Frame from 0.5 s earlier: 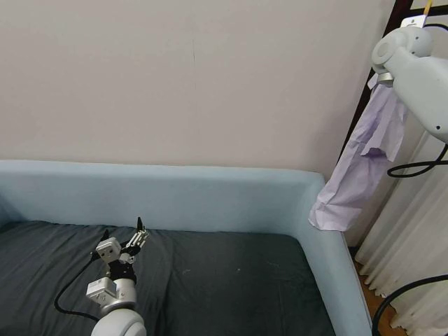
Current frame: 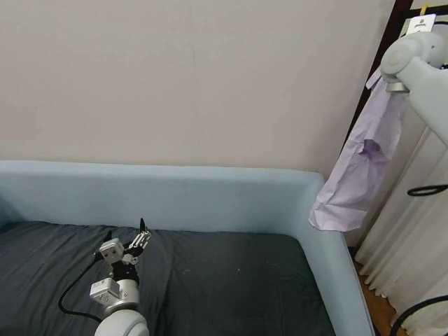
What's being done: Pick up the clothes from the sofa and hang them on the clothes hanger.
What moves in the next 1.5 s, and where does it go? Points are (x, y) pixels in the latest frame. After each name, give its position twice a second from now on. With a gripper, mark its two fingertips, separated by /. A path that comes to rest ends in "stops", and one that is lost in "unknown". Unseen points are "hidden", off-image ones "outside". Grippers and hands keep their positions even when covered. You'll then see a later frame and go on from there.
robot's left gripper: (111, 232)/(140, 220) (117, 231)/(145, 219) (115, 235)/(149, 227) (134, 259)/(167, 252)
robot's right gripper: (411, 71)/(395, 71) (362, 74)/(333, 72) (334, 160)/(303, 168) (362, 244)/(326, 246)

